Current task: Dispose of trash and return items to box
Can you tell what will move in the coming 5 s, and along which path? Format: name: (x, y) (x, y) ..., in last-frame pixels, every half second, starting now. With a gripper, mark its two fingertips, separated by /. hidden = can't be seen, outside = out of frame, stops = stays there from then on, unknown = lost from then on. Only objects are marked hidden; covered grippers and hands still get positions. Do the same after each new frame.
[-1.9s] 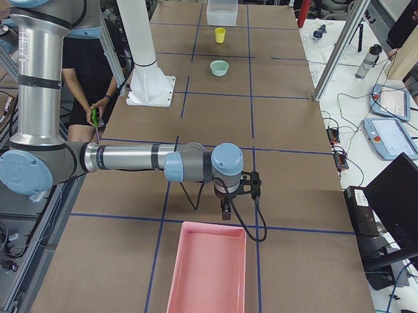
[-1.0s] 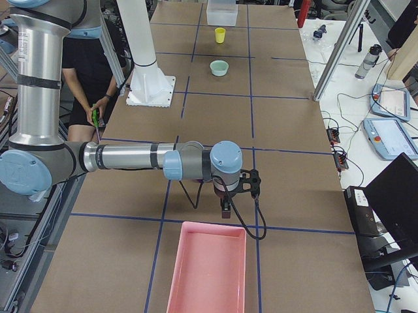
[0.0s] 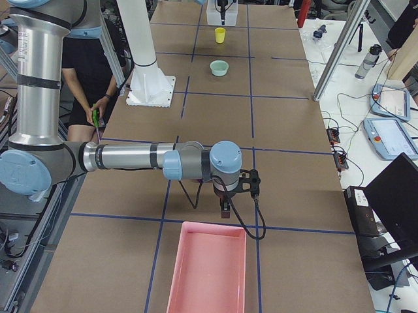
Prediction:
robot's left gripper: (223, 23)/(223, 27) (222, 28)/(221, 32) (221, 31)/(220, 35) (221, 35)/(221, 36) (222, 31)/(222, 31) (230, 16)/(230, 17) outside outside outside outside outside
robot's right gripper: (225, 190)/(226, 213) (225, 190)/(226, 213) (226, 189)/(226, 212) (226, 187)/(226, 210) (227, 184)/(228, 207) (229, 178)/(230, 201) (229, 164)/(228, 186) (220, 160)/(219, 179) (212, 157)/(211, 175) (200, 160)/(201, 176) (198, 165)/(198, 177)

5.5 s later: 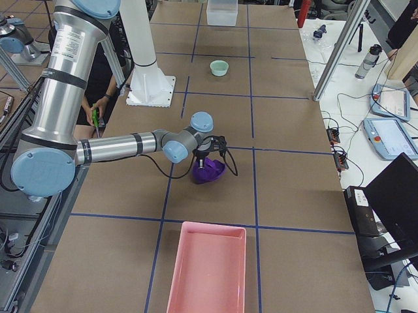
yellow cup: hidden hidden (228, 6) (226, 10) (225, 14) stops
purple cloth: (208, 171) (215, 160) (223, 151) (230, 146) (236, 144) (234, 160) (230, 187) (215, 239) (198, 274) (199, 279) (199, 284)
robot's left gripper: outside outside (227, 7)/(227, 7) (225, 11)/(225, 11) (226, 10)/(225, 12) outside/(230, 5) outside outside/(245, 4) (240, 18)/(241, 22) (239, 29)/(240, 33) (235, 39)/(237, 43)
robot's right gripper: (201, 165)/(201, 166) (210, 153)/(210, 154) (219, 140)/(219, 141) (227, 130)/(227, 132) (232, 129)/(232, 130) (233, 135)/(233, 136) (226, 176)/(226, 177) (206, 235)/(206, 237) (193, 268)/(193, 269) (192, 268)/(193, 281) (209, 237)/(209, 264)

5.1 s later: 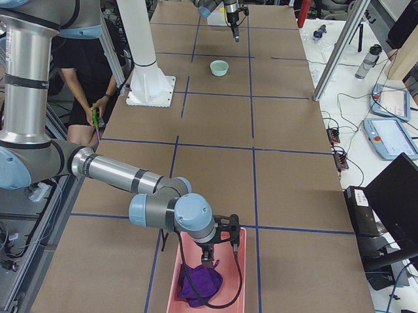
mint green bowl: (219, 68) (219, 68) (219, 68) (219, 68) (221, 68) (228, 55) (235, 41) (241, 26) (247, 12) (251, 1) hidden
robot's left gripper: (235, 40)/(237, 44) (227, 51)/(230, 55) (221, 59)/(223, 64) (217, 63)/(219, 68) (217, 68)/(217, 69) (223, 57)/(223, 57) (235, 40)/(235, 40) (241, 27)/(241, 28) (249, 11)/(249, 11) outside outside
robot's right gripper: (211, 233)/(211, 260) (221, 208)/(219, 232) (224, 196)/(223, 219) (225, 195)/(224, 218) (226, 194)/(224, 217) (226, 194)/(224, 217) (229, 192)/(228, 215) (231, 186)/(230, 209) (236, 182)/(234, 205) (237, 181)/(236, 205) (237, 184)/(235, 208)

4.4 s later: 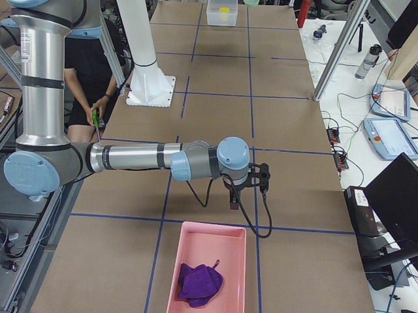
mint green bowl: (251, 1) hidden (225, 1) (225, 2) (225, 5) stops
robot's right gripper: (237, 181)/(236, 204) (237, 184)/(235, 207) (237, 186)/(236, 209) (238, 183)/(237, 207) (238, 181)/(237, 205) (235, 182)/(234, 205) (233, 183)/(232, 206) (232, 183)/(231, 207) (230, 185)/(228, 209) stops

